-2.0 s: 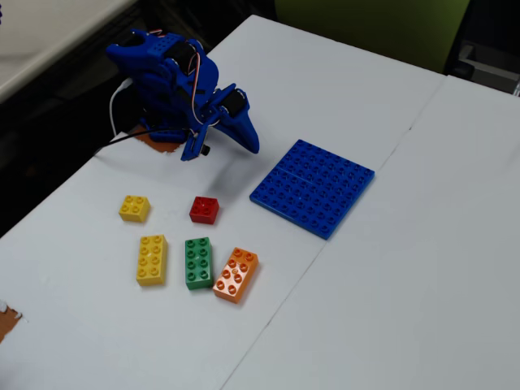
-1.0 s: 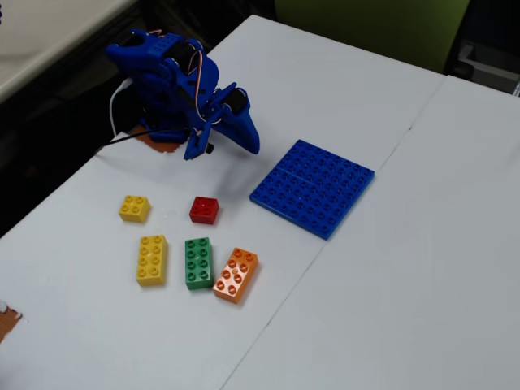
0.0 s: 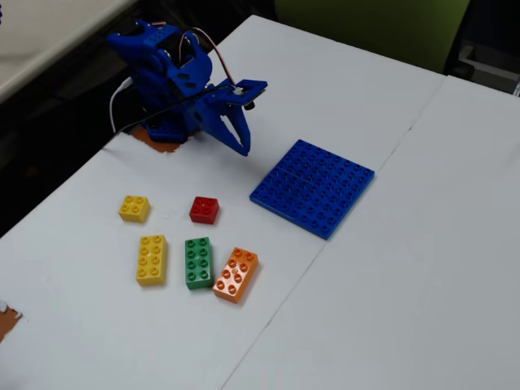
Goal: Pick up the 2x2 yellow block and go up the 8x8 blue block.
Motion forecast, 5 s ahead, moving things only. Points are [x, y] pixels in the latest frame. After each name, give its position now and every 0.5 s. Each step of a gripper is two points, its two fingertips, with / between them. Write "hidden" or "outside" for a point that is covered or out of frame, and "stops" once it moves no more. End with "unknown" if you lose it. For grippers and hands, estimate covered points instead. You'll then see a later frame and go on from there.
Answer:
yellow 2x2 block: [134, 209] [134, 209] [134, 209] [134, 209] [134, 209] [135, 209] [135, 210] [137, 210] [144, 204] [154, 184] [194, 142]
blue gripper: [246, 156]/[249, 153] [214, 162]/[217, 158] [163, 182]/[166, 178] [142, 194]/[151, 176] [127, 206]/[141, 180] [125, 217]/[140, 191] [127, 221]/[141, 199] [132, 220]/[143, 201] [138, 215]/[150, 195] [147, 194]/[161, 175] [184, 150]/[204, 133]

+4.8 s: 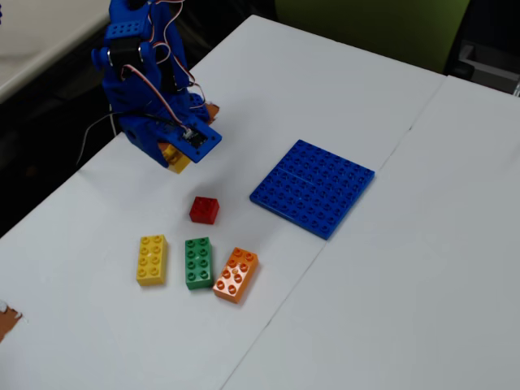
yellow 2x2 block: [175, 158] [222, 117] [264, 97] [282, 110] [299, 122] [310, 132] [311, 136] [310, 140] [307, 143] stops
blue gripper: [167, 167]/[184, 150] [210, 124]/[234, 108] [252, 107]/[275, 88] [270, 119]/[291, 100] [288, 132]/[308, 112] [300, 141]/[319, 121] [301, 145]/[319, 126] [302, 149]/[319, 130] [298, 152]/[316, 133] stops

